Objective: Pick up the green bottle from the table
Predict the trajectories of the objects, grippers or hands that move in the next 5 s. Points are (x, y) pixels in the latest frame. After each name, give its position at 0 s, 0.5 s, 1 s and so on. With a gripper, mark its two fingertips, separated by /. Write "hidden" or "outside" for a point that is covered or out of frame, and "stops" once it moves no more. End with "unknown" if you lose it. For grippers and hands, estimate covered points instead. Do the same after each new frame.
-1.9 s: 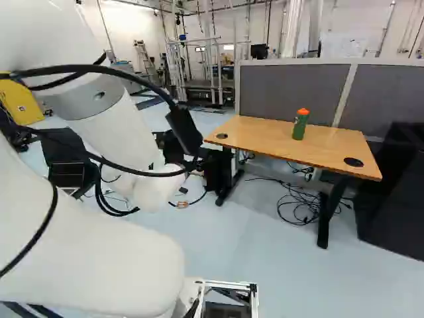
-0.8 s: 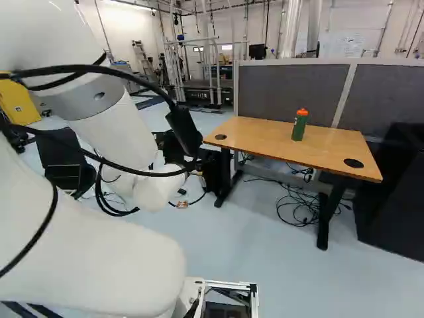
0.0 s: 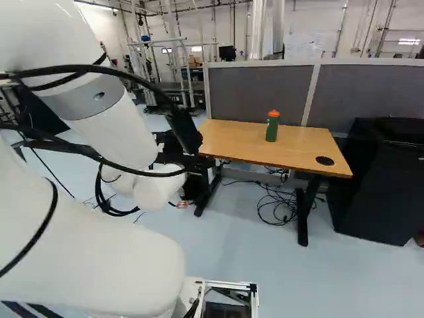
green bottle with orange cap: (272, 127) (254, 128) (235, 129) (217, 132) (206, 136) stops
black robot gripper: (178, 159)/(213, 160) (178, 159)/(213, 160) (178, 159)/(213, 160) (178, 159)/(213, 160) (180, 157)/(214, 159) (183, 152)/(214, 154) (186, 146)/(214, 147) (189, 141)/(214, 142) (191, 139)/(215, 140) (193, 138)/(216, 139) (195, 137)/(215, 138)

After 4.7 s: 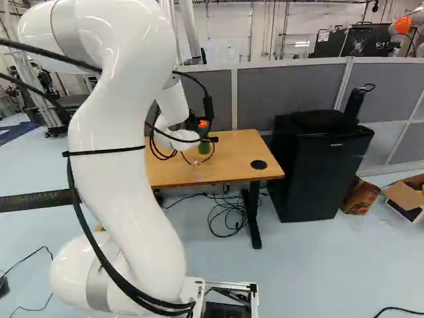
green bottle with orange cap: (203, 137) (204, 137) (204, 137) (204, 136) (199, 134) (195, 133) (191, 132) (186, 135) (187, 138) (189, 142) (191, 147)
black robot gripper: (194, 138)/(217, 139) (195, 137)/(215, 138) (197, 136)/(213, 136) (198, 134)/(211, 135) (192, 132)/(206, 133) (188, 131)/(203, 131) (184, 130)/(200, 131) (178, 133)/(196, 134) (178, 137)/(197, 138) (180, 142)/(199, 143) (182, 147)/(201, 148)

